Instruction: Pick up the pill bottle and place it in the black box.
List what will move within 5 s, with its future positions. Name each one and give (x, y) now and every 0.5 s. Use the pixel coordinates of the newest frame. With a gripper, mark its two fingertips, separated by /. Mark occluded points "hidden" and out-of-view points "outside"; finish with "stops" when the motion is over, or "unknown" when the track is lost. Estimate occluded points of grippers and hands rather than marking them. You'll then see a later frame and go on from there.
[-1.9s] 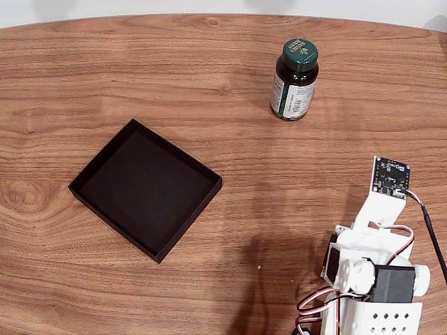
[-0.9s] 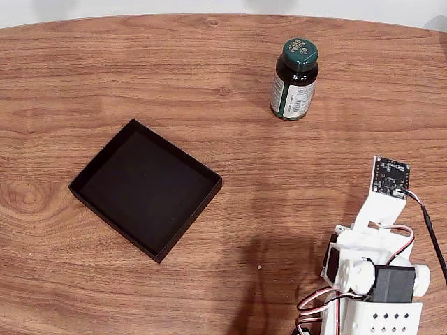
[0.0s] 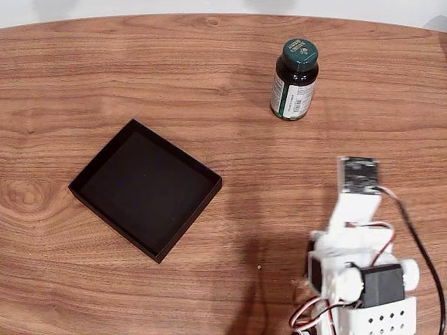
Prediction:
green-capped pill bottle: (295, 81) (295, 81) (295, 81) (295, 81) (295, 81) (295, 81) (295, 81) (295, 81) (294, 79) (290, 74) (280, 77)
gripper: (359, 63)/(359, 63) (378, 58)/(345, 58) (404, 30)/(349, 27) (398, 37)/(306, 29) (400, 51)/(307, 41) (404, 30)/(324, 18) (387, 21)/(312, 12) (369, 14)/(300, 8) (357, 12)/(294, 7) (347, 9)/(293, 5) (337, 21)/(295, 18)

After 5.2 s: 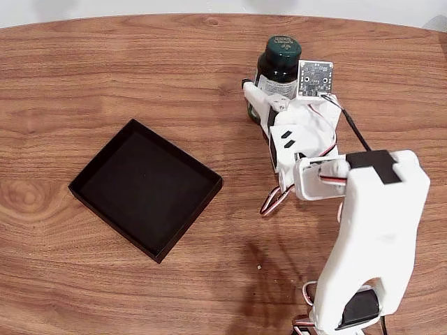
green-capped pill bottle: (275, 82) (265, 87) (224, 122) (170, 154) (145, 159) (134, 150) (141, 139) (146, 138) (146, 141) stops
gripper: (334, 22)/(290, 20) (349, 33)/(293, 29) (330, 70)/(264, 78) (275, 104)/(211, 128) (233, 115)/(176, 141) (226, 131)/(174, 154) (231, 126)/(182, 144) (221, 116)/(175, 133) (220, 116)/(170, 135) (218, 113)/(137, 147) (261, 95)/(162, 131)

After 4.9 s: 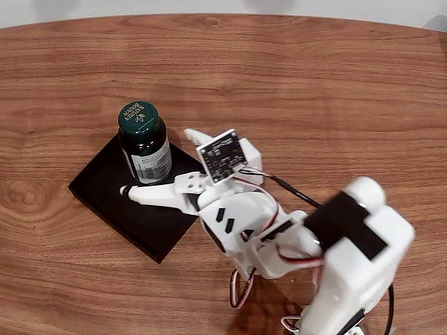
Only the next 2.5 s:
gripper: (249, 100)/(154, 136) (310, 49)/(216, 69) (370, 27)/(311, 28) (385, 29)/(352, 29) (382, 67)/(382, 67) (382, 67)/(382, 67)

